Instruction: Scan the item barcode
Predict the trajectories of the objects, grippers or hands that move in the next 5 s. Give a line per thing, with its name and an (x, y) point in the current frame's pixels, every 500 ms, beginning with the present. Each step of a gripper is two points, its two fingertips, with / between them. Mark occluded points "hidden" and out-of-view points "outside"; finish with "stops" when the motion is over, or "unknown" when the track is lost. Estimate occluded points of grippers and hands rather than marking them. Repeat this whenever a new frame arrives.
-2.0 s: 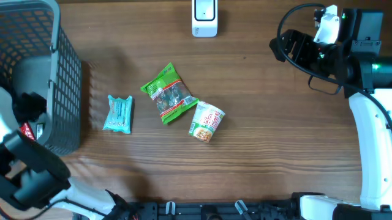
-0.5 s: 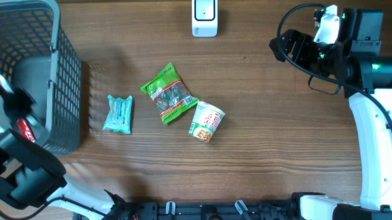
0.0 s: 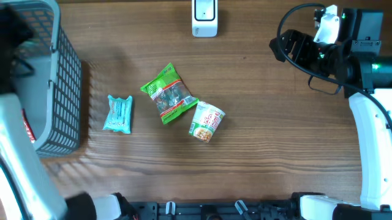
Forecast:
small green and white box: (26, 42) (99, 86) (149, 117) (156, 105) (162, 103) stops
red stick sachet: (24, 126) (24, 126) (24, 126) (24, 126) (24, 126) (24, 126) (24, 126) (24, 126) (26, 127) (28, 127) (21, 98)
green snack bag: (169, 94) (169, 94) (170, 94) (177, 90) (185, 86) stops
robot's left gripper: (11, 20)/(14, 18) (135, 81)/(138, 80) (147, 112)/(149, 112) (156, 100)/(158, 99) (142, 102)/(169, 95) (109, 50)/(144, 42) outside/(13, 51) (1, 129)/(25, 103) (25, 138)/(48, 117) (27, 136)/(42, 120) (34, 115)/(34, 115)

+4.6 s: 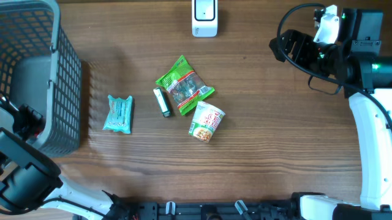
red stick sachet: (28, 127) (19, 90) (23, 45) (133, 87) (152, 109) (152, 111) stops
robot's left gripper: (33, 130)/(39, 124) (20, 103)/(20, 103) (35, 52)/(35, 52) (142, 90)/(142, 90) (151, 112)/(152, 112) (135, 112)/(163, 106) (136, 87)/(154, 83) (130, 77)/(140, 72) (107, 84)/(134, 66) stops
robot's right gripper: (270, 44)/(297, 54) (270, 44)/(297, 54) (270, 44)/(297, 54) (270, 44)/(297, 54) (270, 44)/(297, 54) (270, 44)/(297, 54) (270, 44)/(297, 54) (272, 37)/(296, 54) (253, 62)/(274, 81) (200, 112)/(226, 124) (196, 115)/(221, 129)

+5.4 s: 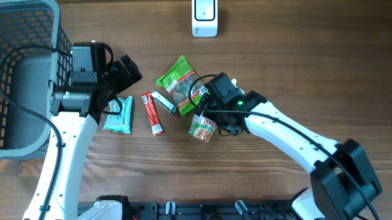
cup noodles: (206, 122) (216, 129) (218, 132) (216, 131) (208, 129) (214, 129) (211, 129) (215, 131) (228, 134) (223, 132) (217, 130)
robot's right gripper: (199, 110)/(223, 124) (211, 115)/(237, 128) (209, 115)/(232, 132) (208, 118)/(232, 134) (195, 112)/(221, 117) (202, 103)/(231, 106) (198, 125)/(228, 129) (204, 125)/(232, 130) (217, 119)/(245, 129) (207, 122)/(233, 136) (199, 120)/(226, 129)

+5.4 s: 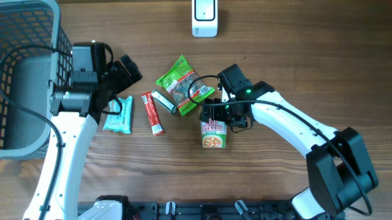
cup noodles: (213, 129) (216, 129) (216, 129) (217, 129) (214, 126) (211, 118) (210, 109) (209, 108) (209, 105) (207, 93) (207, 69)
robot's right gripper: (200, 117)/(226, 121) (202, 120)/(229, 121) (201, 124)/(227, 125) (205, 128)/(227, 127) (204, 126)/(224, 125) (203, 113)/(219, 115) (208, 105)/(209, 106) (210, 103)/(208, 105) (210, 102)/(208, 105) (205, 90)/(208, 93) (207, 65)/(217, 69)

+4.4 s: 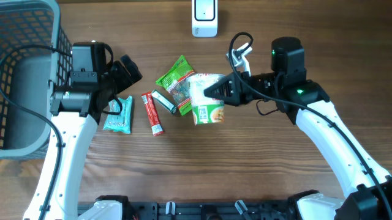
cup noodles: (206, 98) (207, 74) (208, 50) (210, 25) (211, 1) (209, 1) (209, 1) (209, 1) (256, 3) (303, 5) (330, 55)
robot's right gripper: (206, 93)/(208, 96) (205, 70)/(211, 73) (217, 22)/(238, 23) (199, 5)/outside (192, 1)/outside (193, 7)/outside (193, 7)/outside (193, 9)/outside (201, 2)/outside outside (316, 55)/(339, 60)

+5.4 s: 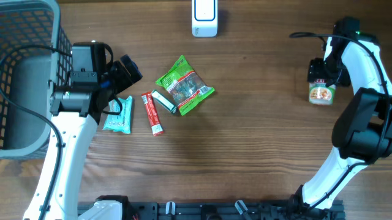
green snack bag: (185, 86) (185, 86) (185, 86) (185, 86) (185, 86) (184, 89) (191, 100) (192, 103) (191, 103) (196, 100) (205, 98)
robot's right gripper: (312, 80)/(335, 83) (310, 80)/(340, 83) (297, 45)/(329, 47) (208, 65)/(230, 57) (184, 88)/(202, 80) (190, 90)/(197, 87) (198, 103)/(208, 101) (189, 87)/(211, 80) (192, 95)/(203, 92) (203, 94)/(203, 94) (207, 95)/(230, 98)

